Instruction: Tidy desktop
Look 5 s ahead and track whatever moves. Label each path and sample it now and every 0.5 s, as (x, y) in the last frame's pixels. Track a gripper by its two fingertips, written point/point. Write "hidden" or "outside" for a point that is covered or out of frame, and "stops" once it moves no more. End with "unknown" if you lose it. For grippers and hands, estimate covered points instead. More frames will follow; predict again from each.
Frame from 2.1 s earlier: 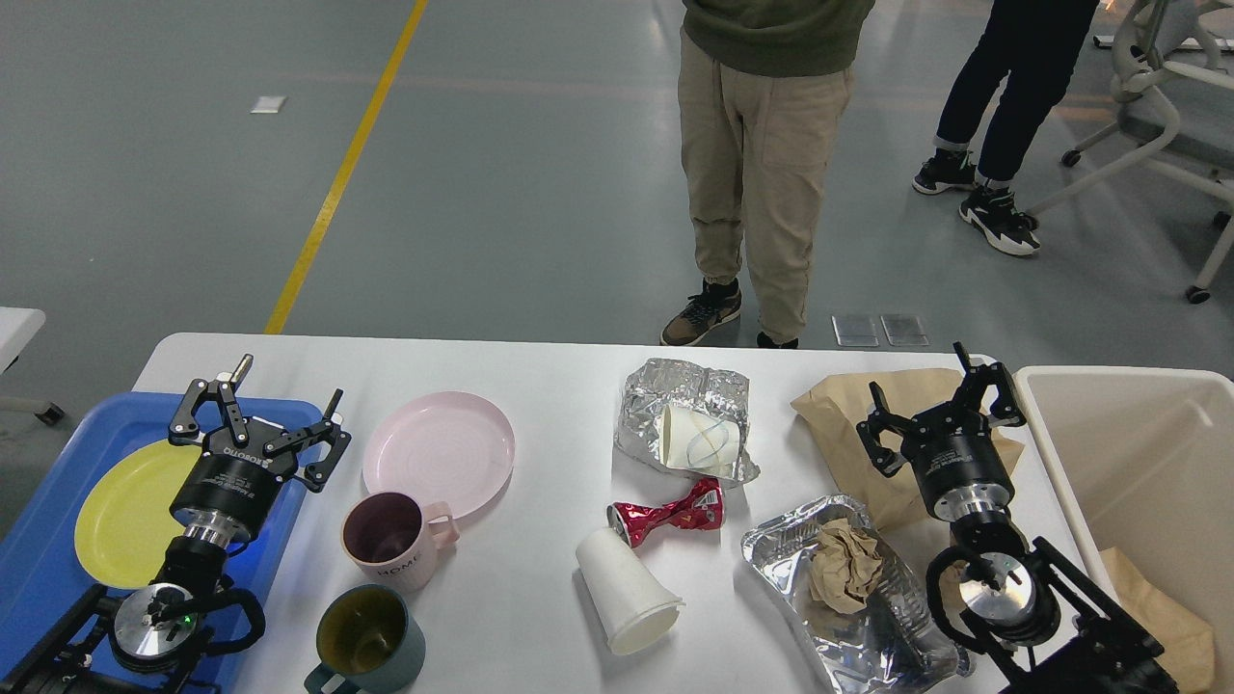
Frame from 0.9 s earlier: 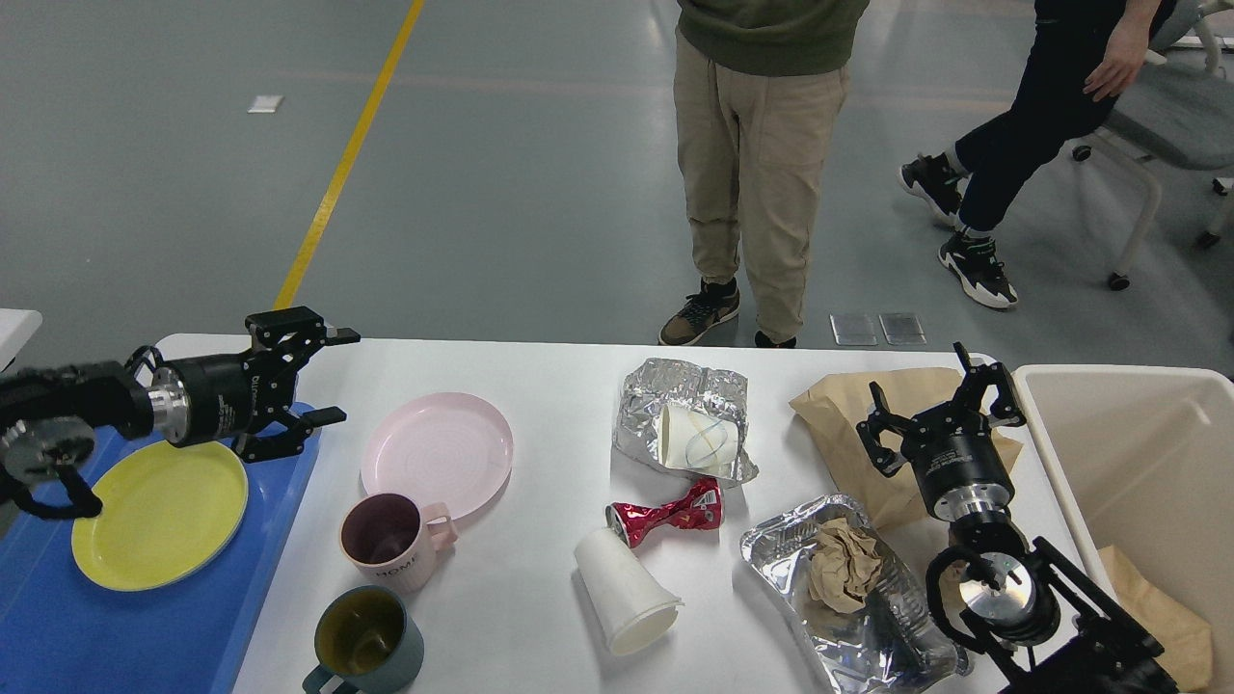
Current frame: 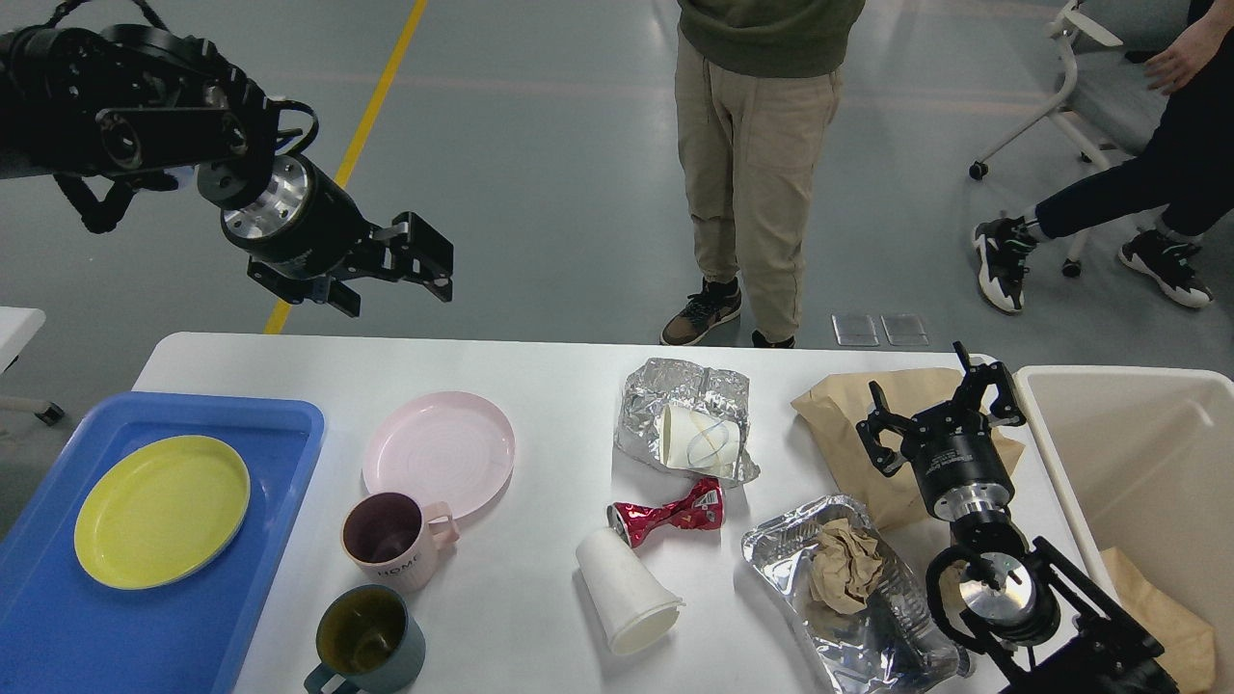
pink HOME mug: (395, 540) (395, 540) (395, 540) (395, 540) (395, 540) (395, 540) (395, 540) (395, 540) (393, 540) (380, 538) (368, 510)
robot's left gripper: (444, 287)/(359, 299) (480, 376)/(368, 378) (414, 359)/(296, 373) (406, 385)/(294, 397) (379, 471)/(283, 483) (393, 514)/(313, 534) (405, 529)/(330, 549) (394, 537)/(339, 549) (368, 543)/(353, 547) (342, 550)/(342, 550) (323, 540)/(323, 540)

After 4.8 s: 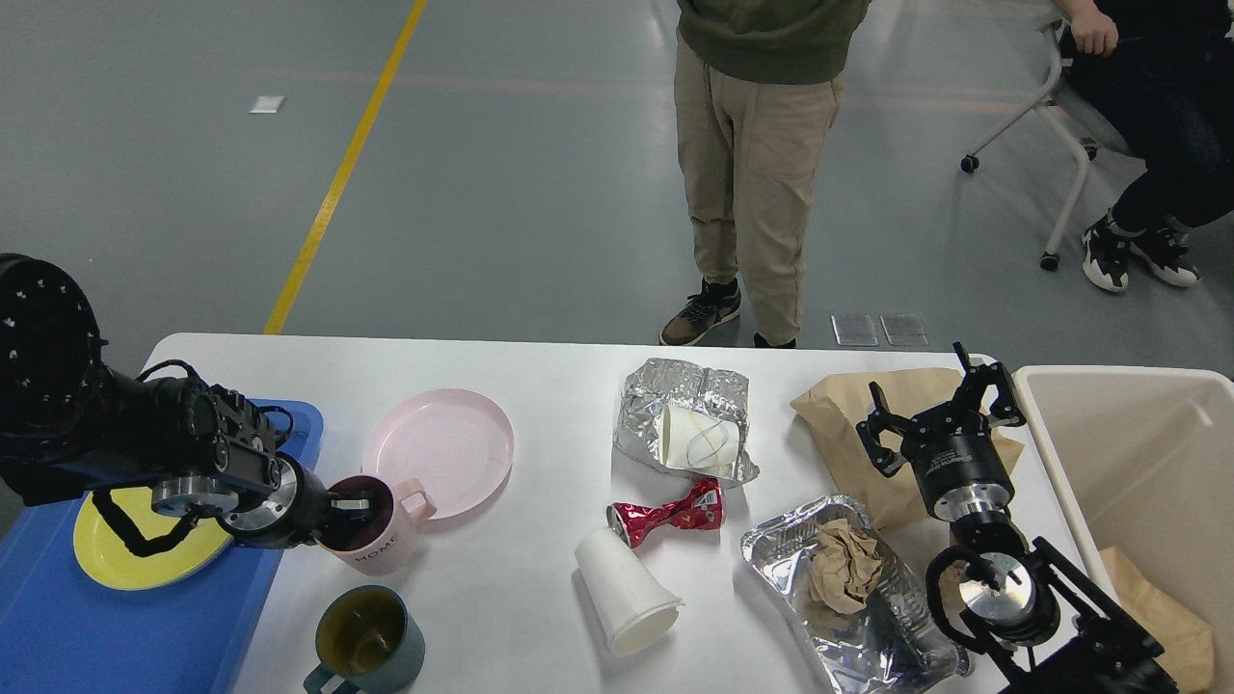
pink HOME mug: (372, 524) (362, 487) (334, 451) (128, 486) (44, 569) (29, 610) (20, 625) stops
robot's left gripper: (336, 536)/(336, 536) (299, 495)/(299, 495) (297, 471)/(297, 471) (101, 494)/(101, 494) outside outside outside outside outside (210, 404)/(110, 421) (371, 364)/(256, 371)

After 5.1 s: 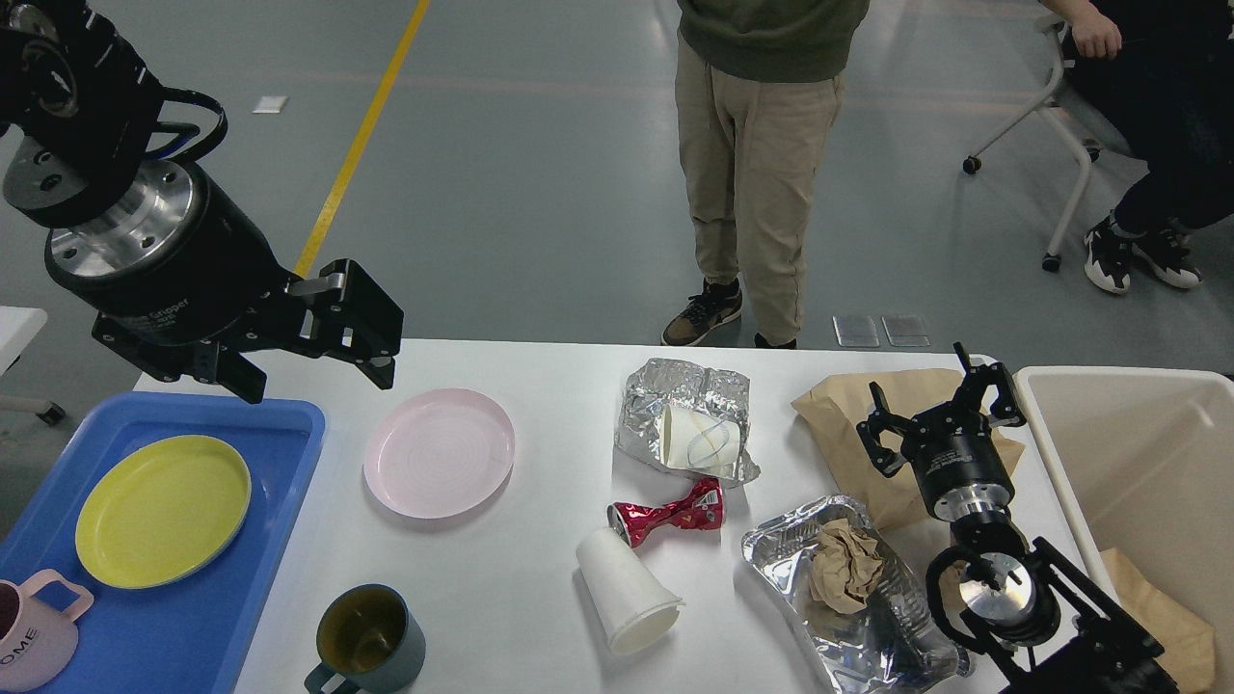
dark teal mug: (368, 640) (368, 640) (368, 640) (368, 640) (368, 640) (369, 640) (363, 635) (359, 634) (346, 528) (332, 471) (208, 500)
robot's left gripper: (383, 370)/(266, 381) (394, 399)/(274, 403) (397, 540)/(299, 549) (348, 603)/(257, 617) (368, 643)/(287, 654) (357, 629)/(331, 632) (332, 637)/(328, 637) (326, 639)/(326, 639) (305, 547)/(305, 547) (291, 457)/(291, 457) (177, 492)/(177, 492)

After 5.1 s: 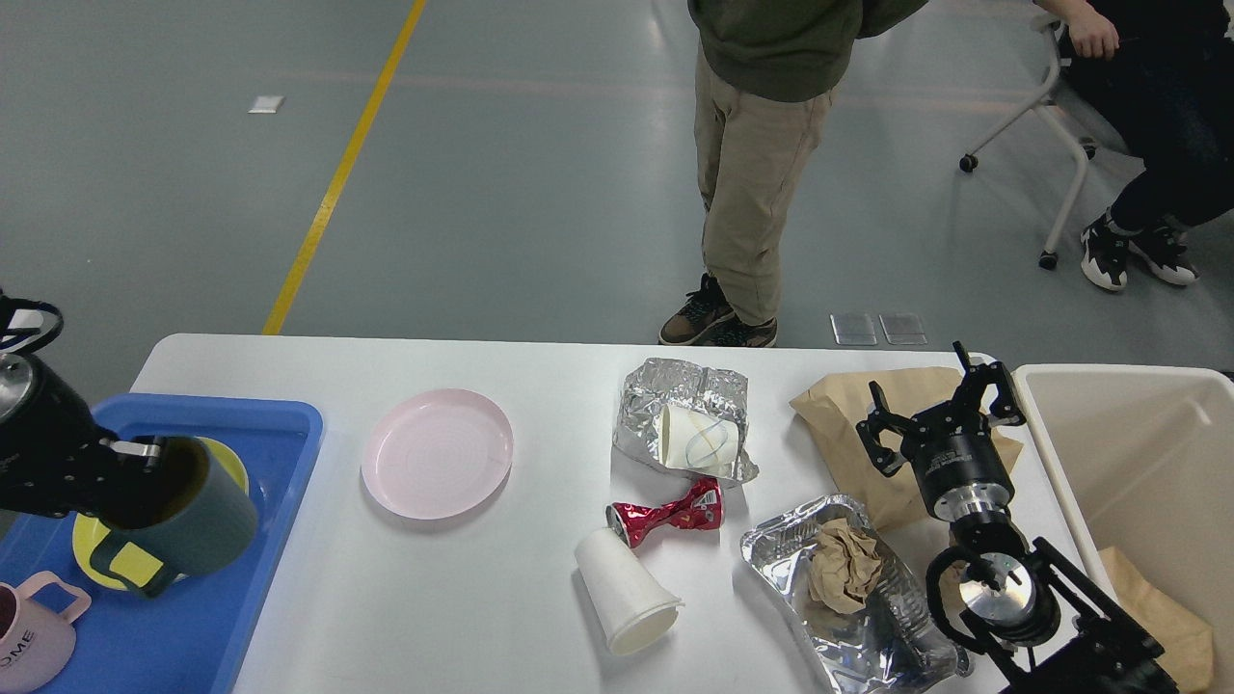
dark teal mug: (179, 509) (137, 582) (141, 612) (145, 637) stops
robot's left gripper: (144, 513)/(144, 513) (84, 610)/(84, 610) (90, 634)/(89, 634) (130, 622)/(49, 640) (131, 610)/(39, 630) (135, 578)/(37, 596) (237, 427)/(135, 437) (403, 371)/(293, 381) (413, 377)/(303, 391) (394, 396)/(320, 444) (380, 448)/(335, 507)

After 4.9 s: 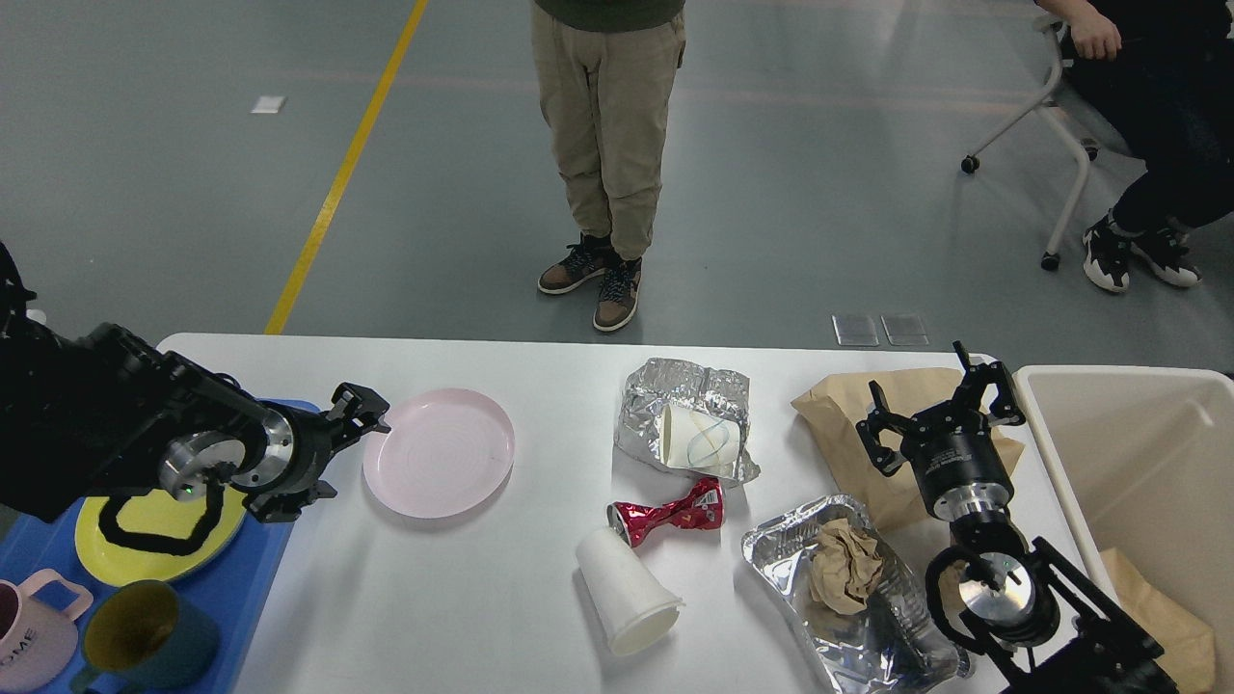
pink plate: (438, 455) (438, 455) (438, 455) (438, 455) (451, 464) (446, 445) (421, 394) (347, 374) (192, 411) (144, 468) (151, 494)
robot's left gripper: (381, 436)/(334, 493) (390, 475)/(349, 532) (398, 490)/(377, 521) (388, 513)/(388, 514) (400, 521)/(400, 521) (387, 514)/(387, 514) (335, 442)/(335, 442) (289, 419)/(289, 419) (111, 465)/(111, 465) (42, 558)/(42, 558) (64, 554)/(64, 554)

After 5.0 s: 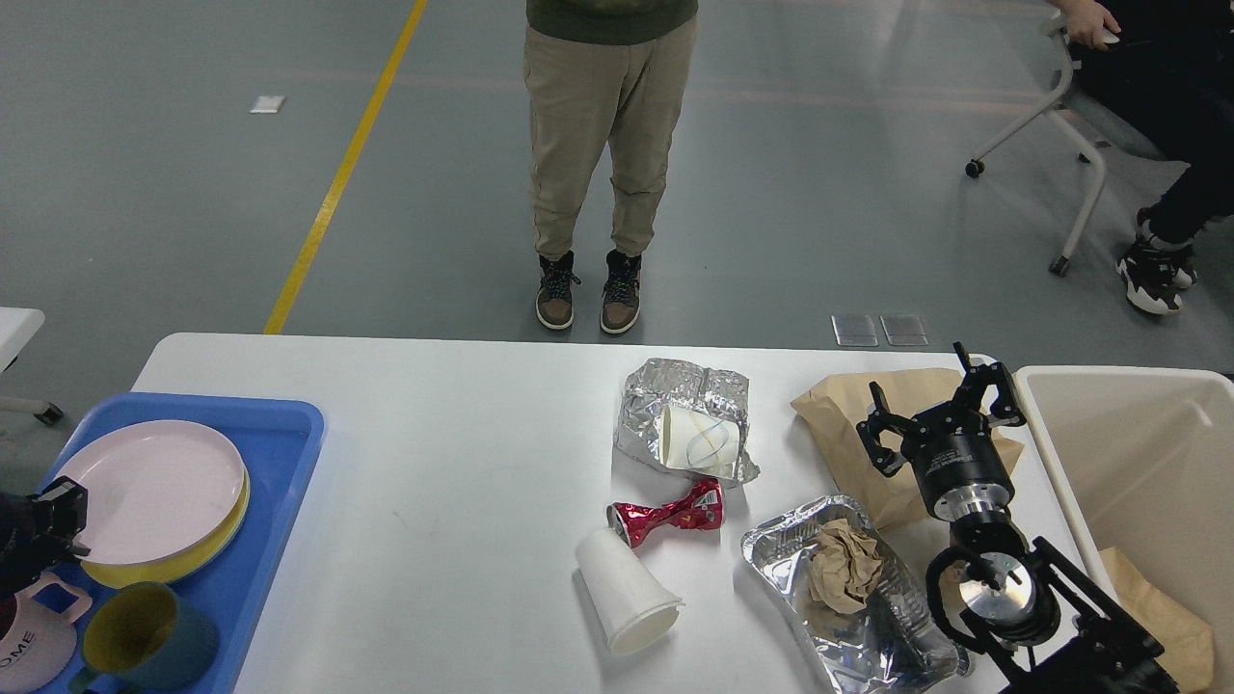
robot's left gripper: (63, 554)/(63, 554) (89, 527)/(44, 575) (87, 474)/(25, 543) (219, 256)/(222, 334) (260, 202)/(333, 254) (266, 284)/(353, 318) (267, 310)/(352, 333) (273, 305)/(357, 327) (283, 322)/(365, 343) (284, 321)/(366, 346) (261, 321)/(344, 346)

